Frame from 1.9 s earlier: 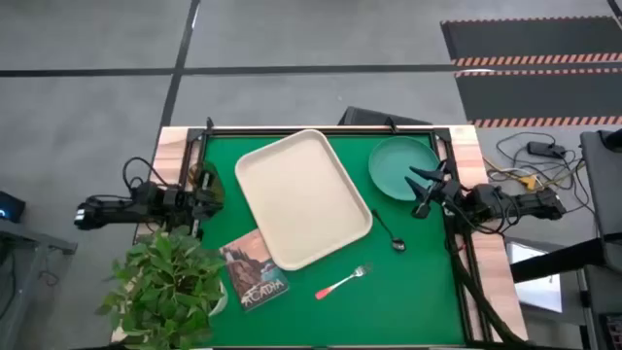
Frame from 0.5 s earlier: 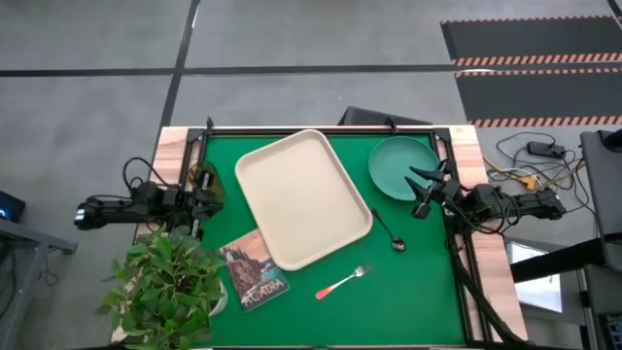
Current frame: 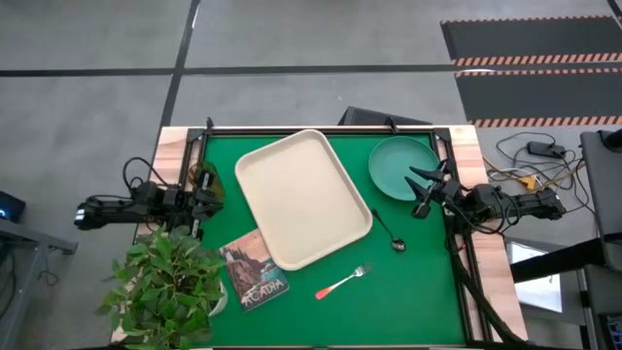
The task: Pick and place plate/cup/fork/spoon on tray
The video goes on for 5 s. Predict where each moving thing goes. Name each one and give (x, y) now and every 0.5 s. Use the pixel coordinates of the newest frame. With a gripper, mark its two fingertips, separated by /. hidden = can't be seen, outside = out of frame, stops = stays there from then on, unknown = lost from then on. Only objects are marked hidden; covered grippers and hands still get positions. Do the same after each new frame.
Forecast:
robot's left gripper: (225, 206)/(225, 206) (225, 206)/(225, 206) (225, 206)/(225, 206) (227, 182)/(227, 182) (250, 168)/(251, 168) (227, 177)/(227, 177) (209, 180)/(209, 180) (208, 182)/(214, 184) (210, 183)/(214, 185) (218, 175)/(218, 175) (244, 166)/(244, 166)
robot's right gripper: (405, 177)/(409, 170) (405, 177)/(409, 170) (405, 177)/(408, 171) (406, 181)/(407, 174) (414, 180)/(415, 173) (426, 167)/(426, 165) (417, 169)/(418, 167) (416, 171)/(416, 169) stops

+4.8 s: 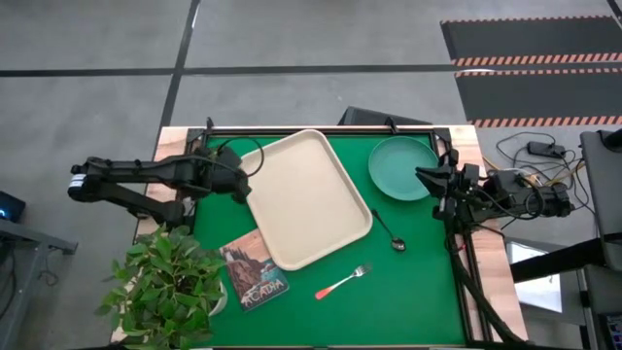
robot's left gripper: (235, 167)/(235, 167) (251, 163)/(251, 163) (260, 166)/(260, 166) (257, 165)/(261, 167) (254, 160)/(259, 164) (266, 154)/(269, 161) (259, 150)/(262, 157) stops
robot's right gripper: (414, 173)/(414, 171) (413, 174)/(413, 172) (412, 174)/(412, 172) (412, 175)/(412, 173) (411, 175)/(411, 174) (381, 182)/(381, 180) (366, 184)/(367, 183) (364, 187)/(365, 185) (369, 183)/(371, 182) (366, 188)/(374, 182) (367, 190)/(372, 185)

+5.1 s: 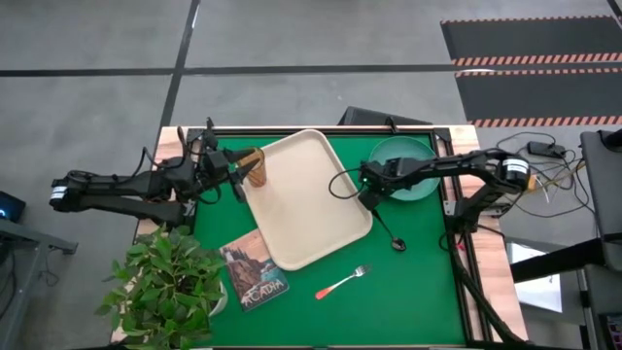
teal round plate: (403, 168) (403, 167) (393, 161) (352, 161) (322, 184) (302, 201) (302, 205) stops
robot's right gripper: (367, 190)/(371, 186) (371, 186)/(371, 185) (365, 173)/(365, 173) (338, 184)/(338, 184) (315, 214)/(315, 214) (305, 234)/(305, 234) (305, 240)/(305, 240) (306, 252)/(305, 245) (320, 253)/(319, 243) (333, 285)/(332, 275) (331, 295)/(330, 288)

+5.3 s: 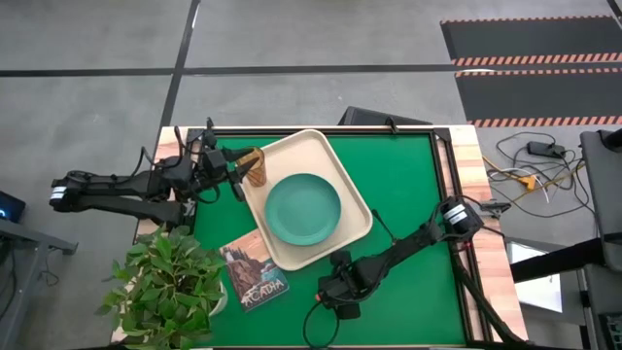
fork with red handle: (343, 282) (337, 276) (337, 266) (343, 245) (352, 226) (360, 214) (362, 214) (361, 210) (355, 203) (348, 204) (334, 211)
robot's left gripper: (254, 149)/(258, 156) (254, 148)/(257, 154) (248, 140)/(252, 146) (229, 119)/(233, 126) (274, 159)/(274, 170) (327, 204)/(328, 213) (346, 218)/(347, 226) (354, 212)/(355, 224) (354, 200)/(357, 209) (347, 205)/(347, 205) (324, 205)/(324, 205)
robot's right gripper: (331, 296)/(331, 292) (327, 288)/(327, 288) (327, 270)/(327, 269) (338, 246)/(338, 245) (344, 214)/(344, 213) (362, 205)/(362, 205) (369, 209)/(369, 209) (366, 205)/(367, 205) (361, 197)/(361, 197) (362, 196)/(364, 188) (350, 211)/(353, 196)

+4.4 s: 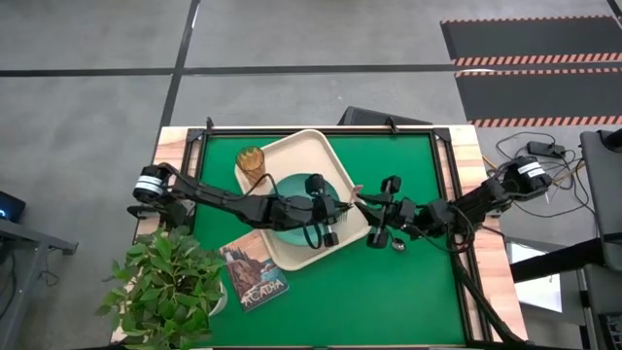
fork with red handle: (351, 203) (337, 210) (322, 216) (314, 221) (314, 223) (316, 212) (320, 182) (305, 145) (302, 148) (298, 152) (296, 155)
robot's left gripper: (352, 205)/(352, 205) (326, 205)/(326, 205) (324, 216)/(324, 216) (320, 225)/(320, 225) (320, 226)/(320, 226) (318, 218)/(319, 226) (302, 185)/(303, 197) (287, 166)/(289, 179) (280, 157)/(283, 170) (280, 156)/(283, 169) (278, 151)/(281, 163)
robot's right gripper: (361, 197)/(362, 193) (353, 206)/(356, 191) (331, 221)/(332, 208) (321, 219)/(321, 211) (320, 217)/(320, 217) (321, 217)/(321, 217) (322, 181)/(322, 181) (314, 141)/(314, 141) (306, 136)/(306, 136) (300, 147)/(300, 147) (294, 153)/(294, 152)

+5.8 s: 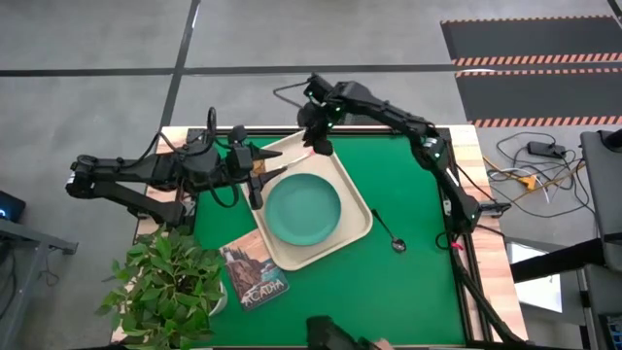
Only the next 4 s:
dark metal spoon: (390, 231) (390, 231) (390, 231) (390, 231) (390, 231) (396, 228) (388, 198) (363, 190) (348, 193)
robot's left gripper: (282, 153)/(285, 166) (283, 159)/(286, 171) (283, 164)/(286, 176) (283, 164)/(286, 176) (283, 164)/(286, 176) (284, 163)/(287, 175) (291, 164)/(294, 176) (321, 181)/(323, 193) (341, 186)/(343, 197)
robot's right gripper: (304, 144)/(303, 139) (332, 171)/(332, 168) (360, 209)/(362, 206) (377, 225)/(383, 220) (376, 231)/(380, 227) (380, 230)/(380, 230) (385, 201)/(385, 201) (360, 179)/(360, 179) (352, 183)/(352, 183)

